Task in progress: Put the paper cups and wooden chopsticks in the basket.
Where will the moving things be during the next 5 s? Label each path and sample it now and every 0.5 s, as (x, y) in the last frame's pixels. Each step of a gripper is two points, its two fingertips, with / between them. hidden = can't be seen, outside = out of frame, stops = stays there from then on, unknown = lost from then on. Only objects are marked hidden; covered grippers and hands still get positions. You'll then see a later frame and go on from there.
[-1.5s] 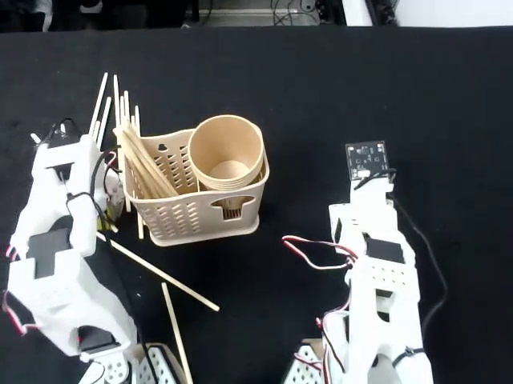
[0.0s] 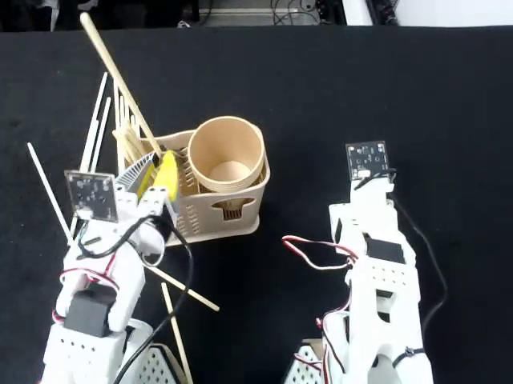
wooden chopstick: (131, 102) (136, 130) (141, 157) (144, 174) stops
wooden chopstick: (53, 198) (53, 198) (53, 198) (45, 193) (26, 180) (6, 167) (44, 153) (96, 120) (135, 145) (146, 157) (154, 166)
left gripper: (155, 153)/(168, 151) (96, 162)/(110, 155) (36, 172)/(52, 159) (0, 172)/(15, 158) (0, 159)/(8, 150) (0, 145)/(1, 142) (16, 105)/(25, 101) (88, 117)/(101, 113) (113, 142)/(128, 138) (73, 146)/(97, 138) (52, 146)/(80, 136)
right gripper: (354, 214)/(364, 214) (354, 214)/(364, 214) (354, 214)/(364, 214) (354, 214)/(364, 214) (354, 214)/(364, 214) (354, 214)/(364, 214) (354, 214)/(364, 214) (353, 219)/(363, 219) (349, 237)/(358, 236) (346, 239)/(355, 239) (343, 242)/(353, 241)

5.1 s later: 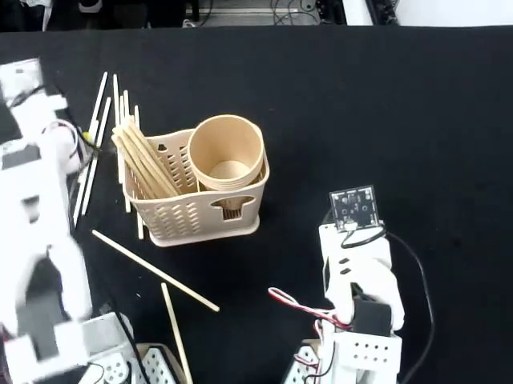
wooden chopstick: (83, 182) hidden hidden hidden (36, 145) (43, 133) (102, 149) (143, 163) (148, 168) stops
wooden chopstick: (96, 156) (94, 156) (79, 152) stops
wooden chopstick: (93, 127) (93, 127) (82, 123) (80, 122) stops
left gripper: (63, 144)/(88, 134) (78, 142)/(97, 137) (79, 139)/(87, 138) (50, 129)/(58, 128) (25, 117)/(34, 114) (28, 110)/(41, 104) (86, 136)/(107, 131) (89, 133)/(127, 125) (57, 118)/(100, 107) (57, 126)/(91, 120) (61, 134)/(86, 131)

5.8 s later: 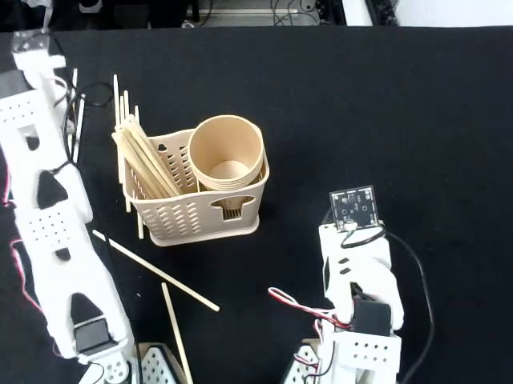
wooden chopstick: (76, 151) (76, 151) (76, 151) (76, 151) hidden (65, 135) (114, 156) (162, 178) (195, 192) stops
wooden chopstick: (71, 122) (71, 122) (71, 122) (67, 122) (62, 122) stops
left gripper: (56, 123)/(66, 122) (45, 113)/(64, 109) (56, 136)/(89, 133) (61, 145)/(93, 141) (62, 134)/(71, 132) (57, 106)/(72, 102) (63, 117)/(91, 110) (70, 128)/(111, 117) (26, 134)/(77, 115) (16, 134)/(56, 122) (34, 142)/(61, 135)

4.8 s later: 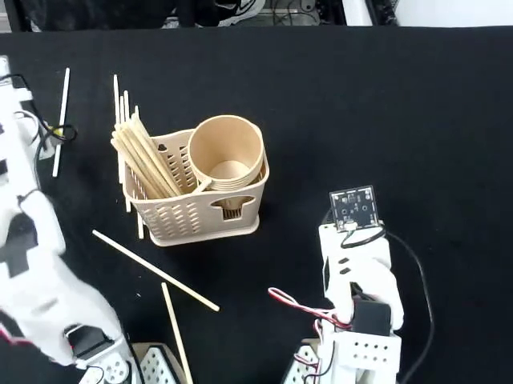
wooden chopstick: (62, 122) (57, 129) (49, 125) (40, 114) (55, 114) (107, 131) (159, 148) (191, 158) stops
left gripper: (28, 140)/(61, 133) (45, 145)/(61, 141) (49, 142)/(59, 139) (43, 135)/(55, 130) (37, 134)/(52, 126) (29, 143)/(53, 128) (21, 152)/(54, 130) (39, 151)/(73, 130) (78, 140)/(103, 130) (92, 137)/(106, 133) (86, 131)/(95, 129)

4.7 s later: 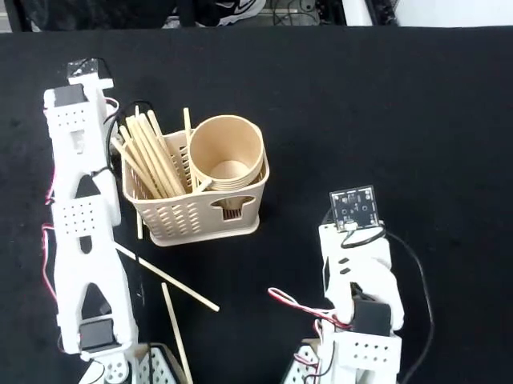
wooden chopstick: hidden hidden (53, 128) (37, 103) (71, 105) (113, 133) (147, 170) stops
wooden chopstick: hidden hidden (68, 162) (87, 182) (92, 186) (92, 186) (92, 186) (92, 186) (89, 186) (54, 163) (54, 145)
wooden chopstick: hidden hidden (62, 150) (69, 166) (137, 221) (177, 261) (194, 274) stops
left gripper: (98, 136)/(107, 134) (79, 128)/(87, 126) (54, 118)/(66, 113) (35, 101)/(45, 96) (74, 112)/(87, 108) (71, 138)/(95, 127) (23, 163)/(63, 142) (34, 166)/(60, 151) (66, 165)/(81, 154) (29, 135)/(40, 127) (31, 120)/(42, 114)

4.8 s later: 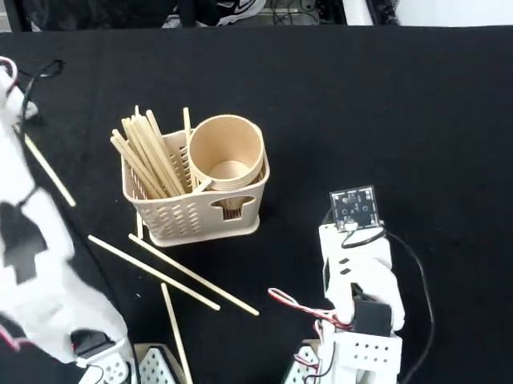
wooden chopstick: (34, 149) (84, 139) (130, 138) (153, 166) (153, 165) (155, 160) stops
wooden chopstick: (154, 273) (154, 273) (154, 273) (154, 273) (152, 273) (145, 274) (114, 242) (47, 160) (93, 151) (152, 160) (152, 162)
wooden chopstick: (179, 339) (179, 339) (179, 339) (179, 339) (177, 340) (171, 346) (167, 350) stops
left gripper: (6, 117)/(15, 111) (68, 124)/(82, 119) (106, 140)/(129, 132) (68, 197)/(109, 171) (96, 254)/(121, 221) (101, 243)/(116, 225) (78, 208)/(85, 198) (13, 135)/(16, 126) (54, 111)/(80, 101) (99, 112)/(153, 98) (53, 138)/(91, 121)

